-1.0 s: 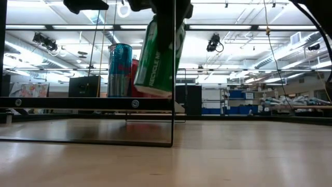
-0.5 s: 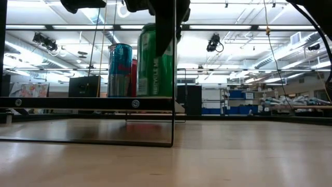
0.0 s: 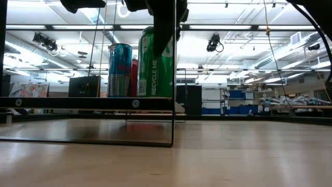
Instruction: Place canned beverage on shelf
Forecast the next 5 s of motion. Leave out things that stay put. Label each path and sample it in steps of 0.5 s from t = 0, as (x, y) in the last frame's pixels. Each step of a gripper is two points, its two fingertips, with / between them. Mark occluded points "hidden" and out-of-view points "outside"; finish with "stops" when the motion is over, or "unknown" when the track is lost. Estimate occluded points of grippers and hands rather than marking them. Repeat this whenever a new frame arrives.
robot's left gripper: (105, 5)/outside (106, 4)/outside (106, 2)/outside (107, 4)/outside (102, 13)/(97, 6) (93, 17)/(90, 9) (93, 26)/(91, 18) (91, 37)/(88, 29) (87, 39)/(82, 30) stops
robot's right gripper: (157, 55)/(159, 65) (151, 32)/(156, 44) outside outside/(175, 3) outside/(204, 10) (219, 17)/(220, 31) (224, 32)/(226, 45) (232, 43)/(234, 56) (239, 61)/(244, 76) stops

